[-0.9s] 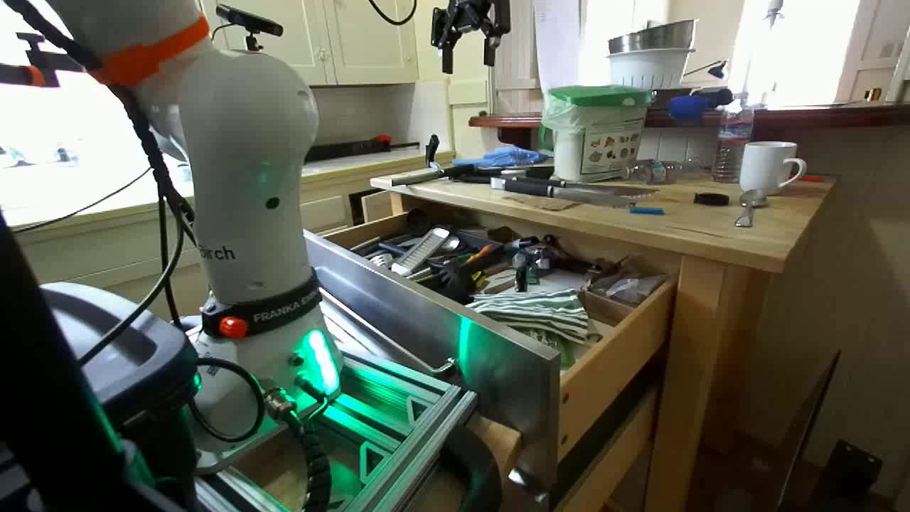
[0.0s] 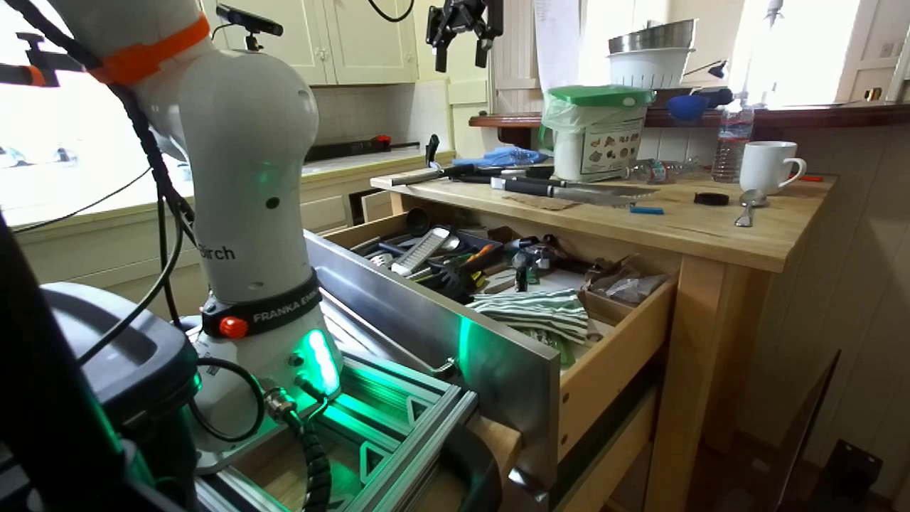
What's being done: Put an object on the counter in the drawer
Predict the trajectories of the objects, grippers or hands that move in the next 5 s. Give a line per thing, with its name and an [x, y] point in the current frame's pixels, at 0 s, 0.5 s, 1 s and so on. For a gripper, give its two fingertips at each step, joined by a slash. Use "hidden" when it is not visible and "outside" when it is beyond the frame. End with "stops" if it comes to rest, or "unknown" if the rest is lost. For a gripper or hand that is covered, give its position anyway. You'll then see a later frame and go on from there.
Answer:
gripper: [482, 67]/[444, 73] [451, 60]/[430, 56] [461, 79]/[453, 74] [459, 77]/[457, 72] [480, 95]/[490, 90] [503, 124]/[522, 120] [503, 125]/[526, 121] [507, 157]/[531, 155] [511, 171]/[538, 165] [516, 175]/[540, 167] [510, 179]/[531, 171]

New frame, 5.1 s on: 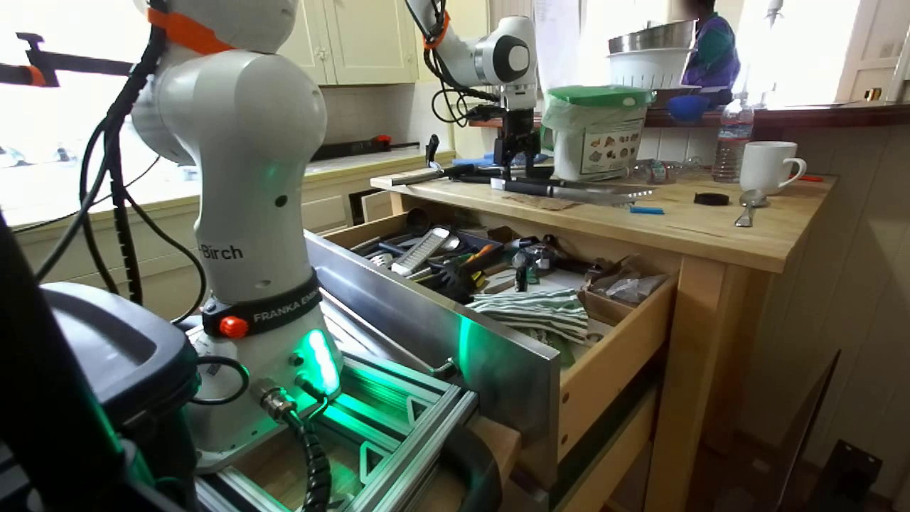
metal tongs with black grips: [564, 191] [564, 191] [564, 191] [564, 191] [564, 191] [566, 191] [562, 191] [543, 202] [509, 217] [485, 232] [483, 245]
small blue stick: [647, 210] [647, 210] [647, 210] [647, 210] [647, 210] [647, 210] [646, 210] [630, 254] hidden hidden hidden
gripper: [508, 181]/[529, 173] [505, 187]/[526, 180] [506, 184]/[526, 175] [504, 183]/[523, 174] [499, 186]/[518, 180] [505, 186]/[518, 183] [503, 186]/[515, 182] [493, 174]/[509, 170] [465, 159]/[486, 156] [439, 175]/[457, 174] [438, 191]/[452, 189]

